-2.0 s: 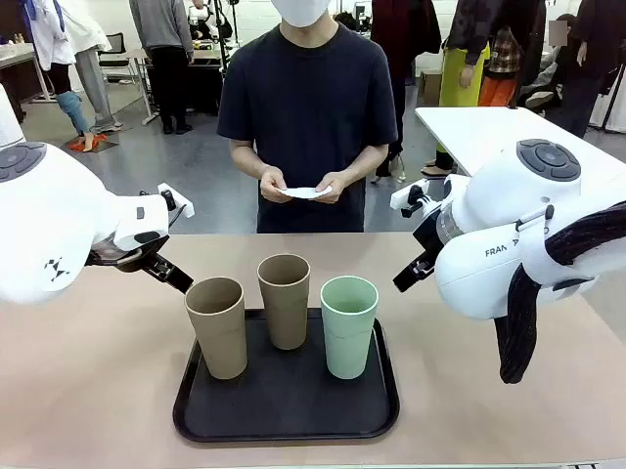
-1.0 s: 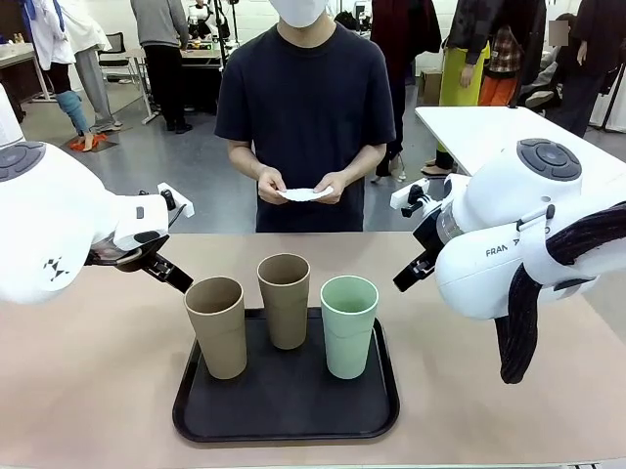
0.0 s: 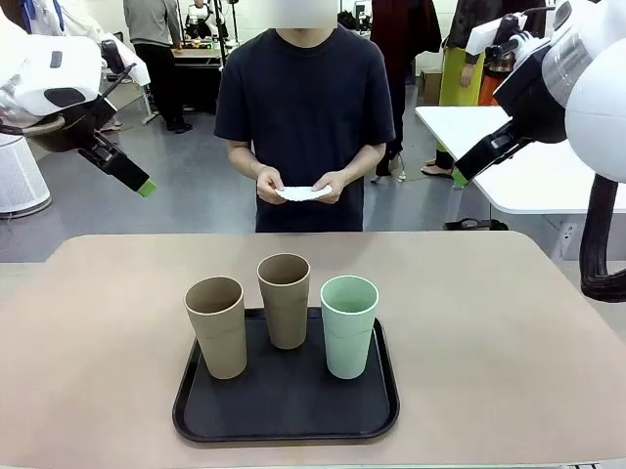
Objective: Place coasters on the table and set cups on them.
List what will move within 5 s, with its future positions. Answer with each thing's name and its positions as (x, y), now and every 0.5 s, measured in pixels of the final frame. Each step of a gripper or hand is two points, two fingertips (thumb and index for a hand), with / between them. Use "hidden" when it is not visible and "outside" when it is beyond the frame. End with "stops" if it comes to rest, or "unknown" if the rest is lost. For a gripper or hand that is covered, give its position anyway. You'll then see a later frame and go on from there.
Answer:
white scalloped coaster: (300, 193) (301, 193) (302, 193) (302, 193) (301, 193) (300, 193) (300, 194) (213, 225) (126, 256) (109, 269) (110, 278)
stack of white coasters: (306, 193) (308, 193) (309, 193) (309, 193) (308, 193) (307, 193) (307, 194) (306, 195) (304, 195) (296, 196) (287, 197)
hand on the left: (281, 189)/(287, 199) (282, 189)/(288, 199) (283, 189)/(289, 199) (282, 189)/(288, 199) (281, 190)/(287, 199) (281, 190)/(287, 199) (283, 191)/(287, 200) (203, 218)/(199, 222) (123, 246)/(111, 244) (152, 235)/(143, 235) (210, 216)/(206, 219)
hand on the right: (314, 189)/(313, 199) (316, 190)/(314, 199) (317, 190)/(315, 199) (317, 189)/(314, 199) (316, 189)/(312, 198) (315, 190)/(311, 198) (314, 191)/(310, 199) (314, 191)/(306, 200) (314, 191)/(302, 201) (306, 192)/(295, 202) (296, 193)/(287, 202)
robot's left gripper: (150, 191)/(114, 162) (162, 191)/(131, 172) (89, 159)/(96, 179) outside outside outside stops
robot's right gripper: (501, 156)/(457, 181) (489, 163)/(456, 171) (559, 174)/(581, 148) outside outside outside stops

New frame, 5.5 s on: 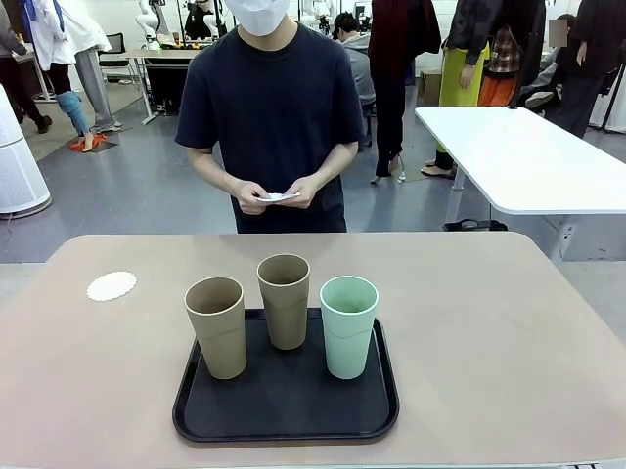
stack of white coasters: (277, 197) (281, 198) (289, 198) (303, 197) (308, 195) (306, 193) stops
hand on the left: (267, 196)/(269, 203) (271, 196)/(272, 204) (278, 196)/(279, 203) (292, 193)/(293, 201) (297, 191)/(298, 199) (294, 189)/(297, 197) (291, 189)/(295, 197) stops
hand on the right: (286, 194)/(279, 202) (287, 195)/(282, 203) (294, 195)/(290, 204) (309, 195)/(304, 203) (315, 193)/(309, 201) stops
robot's left gripper: outside outside (8, 270)/(41, 249) (59, 274)/(85, 253) (64, 267)/(89, 246) (81, 283)/(103, 249) (104, 327)/(128, 290) (142, 327)/(162, 293) (152, 333)/(173, 299) (152, 333)/(172, 300) (156, 340)/(178, 306)

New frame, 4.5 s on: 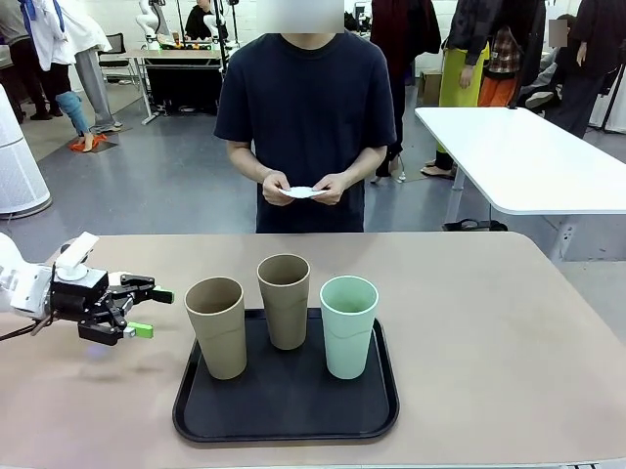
brown plastic cup: (218, 326) (218, 326) (218, 326) (218, 326) (220, 327) (222, 328) (223, 334) (223, 335) (225, 335) (230, 334) (192, 290)
robot's left gripper: (152, 333)/(172, 300) (156, 340)/(178, 306) (181, 345)/(201, 311) (201, 353)/(221, 320) (207, 359)/(228, 325) (209, 363)/(232, 329) (206, 374)/(234, 340) (215, 375)/(244, 341) (232, 379)/(253, 354) (241, 376)/(255, 359) (223, 371)/(249, 341)

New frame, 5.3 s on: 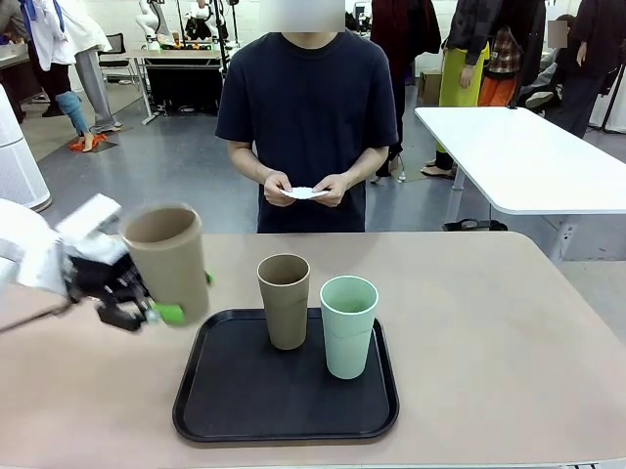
brown plastic cup: (169, 264) (131, 218) (98, 182) (74, 166) (58, 164) (42, 162) (49, 190) (61, 225) (80, 243) (93, 246) (92, 247)
robot's left gripper: (179, 306)/(206, 270) (135, 243)/(157, 209) (137, 246)/(160, 211) (91, 206)/(109, 185) (60, 197)/(74, 177) (60, 197)/(74, 177) (61, 215)/(77, 197) (72, 261)/(88, 242) (102, 275)/(114, 256) (108, 277)/(120, 257) (108, 277)/(120, 258)

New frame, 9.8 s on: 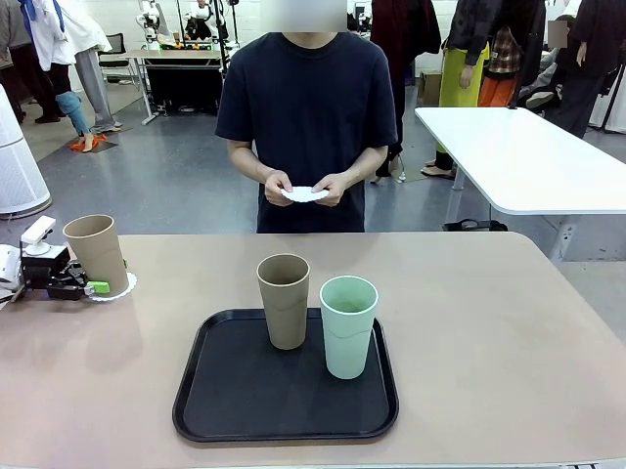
robot's left gripper: (108, 288)/(125, 265) (107, 290)/(124, 267) (101, 292)/(119, 269) (94, 293)/(112, 269) (81, 293)/(98, 269) (49, 308)/(63, 283) (7, 313)/(17, 278) outside outside outside outside

